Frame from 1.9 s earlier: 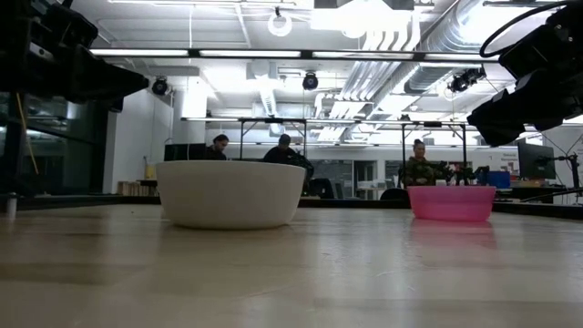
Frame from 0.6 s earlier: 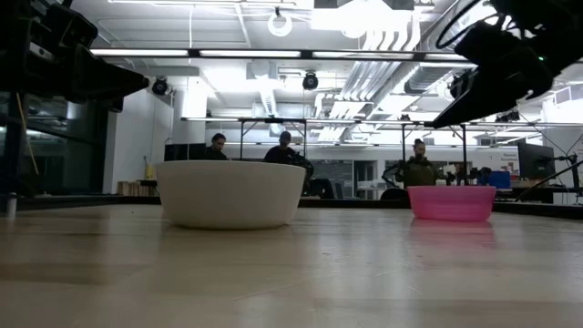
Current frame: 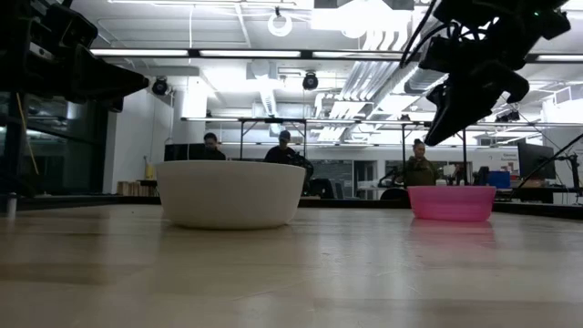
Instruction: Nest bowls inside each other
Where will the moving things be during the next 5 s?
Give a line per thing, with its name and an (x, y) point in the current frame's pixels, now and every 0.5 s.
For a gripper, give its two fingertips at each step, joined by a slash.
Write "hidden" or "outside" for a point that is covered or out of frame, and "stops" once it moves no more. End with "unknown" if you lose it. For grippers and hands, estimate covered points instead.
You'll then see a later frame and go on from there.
pink bowl: (451, 203) (451, 203) (451, 203) (451, 203) (451, 203) (450, 203) (449, 203) (449, 203) (446, 200) (398, 160) (326, 135)
robot's right gripper: (429, 145)/(427, 145) (449, 161)/(446, 161) (464, 163)/(461, 163) (473, 181)/(469, 180) (474, 190)/(471, 189) (468, 197)/(465, 196) (468, 196)/(464, 195) (466, 196)/(466, 196) (467, 195)/(467, 195) (419, 149)/(419, 149) (351, 126)/(351, 126)

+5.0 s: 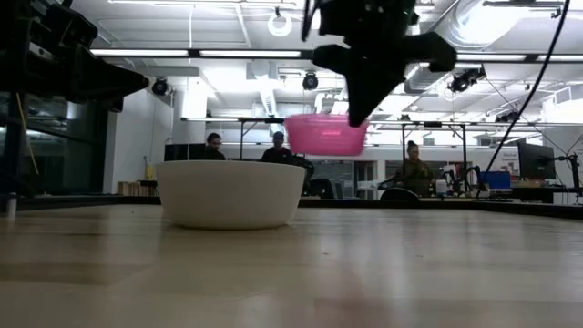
pink bowl: (326, 135) (287, 117) (251, 115) (237, 136) (230, 152) (233, 164) (229, 172) (228, 177) (227, 181) stops
robot's right gripper: (351, 126)/(351, 126) (327, 113)/(327, 113) (293, 110)/(293, 110) (283, 130)/(283, 130) (277, 145)/(277, 145) (276, 146)/(273, 145) (269, 147)/(260, 145) (271, 145)/(261, 143) (273, 143)/(262, 141) (263, 143)/(254, 141) (271, 148)/(263, 145)

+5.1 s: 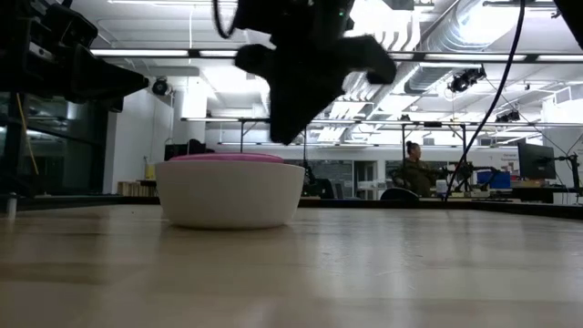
robot's right gripper: (285, 144)/(278, 142) (347, 137)/(343, 138) (421, 148)/(418, 149) (462, 140)/(456, 141) (536, 148)/(527, 148) outside outside outside outside outside outside

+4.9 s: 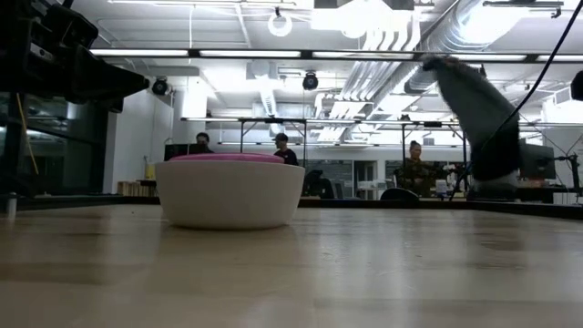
translucent purple bowl: hidden hidden hidden hidden hidden hidden hidden hidden hidden (353, 118) (297, 95)
robot's right gripper: outside outside outside outside outside outside outside (524, 166)/(524, 166) (404, 130)/(404, 130) (336, 104)/(336, 104) (303, 100)/(303, 100)

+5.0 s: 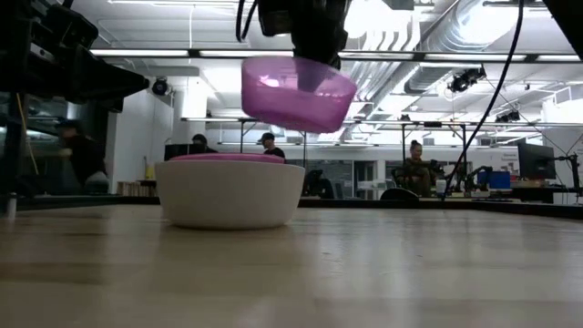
translucent purple bowl: (297, 95) (278, 104) (259, 113) (240, 122) (224, 116) (231, 122) (233, 137) (233, 142) (228, 165) (225, 177) (223, 176)
robot's right gripper: (303, 100)/(303, 100) (283, 98)/(283, 98) (253, 106)/(253, 106) (266, 118)/(266, 118) (266, 118)/(266, 118) (265, 128)/(265, 128) (265, 133)/(265, 133) (260, 140)/(260, 140) (256, 150)/(256, 150) (254, 149)/(257, 152) (240, 146)/(246, 151)

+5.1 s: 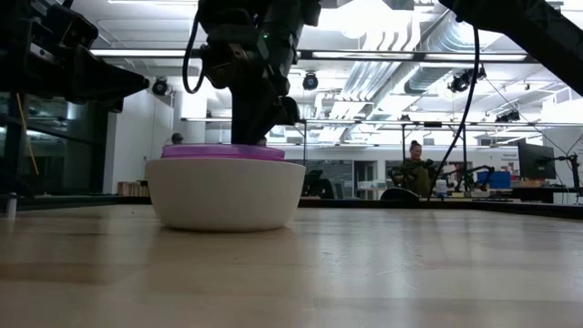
robot's right gripper: (239, 145)/(244, 151) (224, 139)/(230, 143) (222, 98)/(228, 101) (216, 48)/(221, 54) (269, 41)/(270, 50) (346, 54)/(343, 62) (404, 67)/(398, 75) (422, 77)/(415, 85) (438, 69)/(430, 77) (455, 62)/(445, 71) (473, 62)/(461, 71)

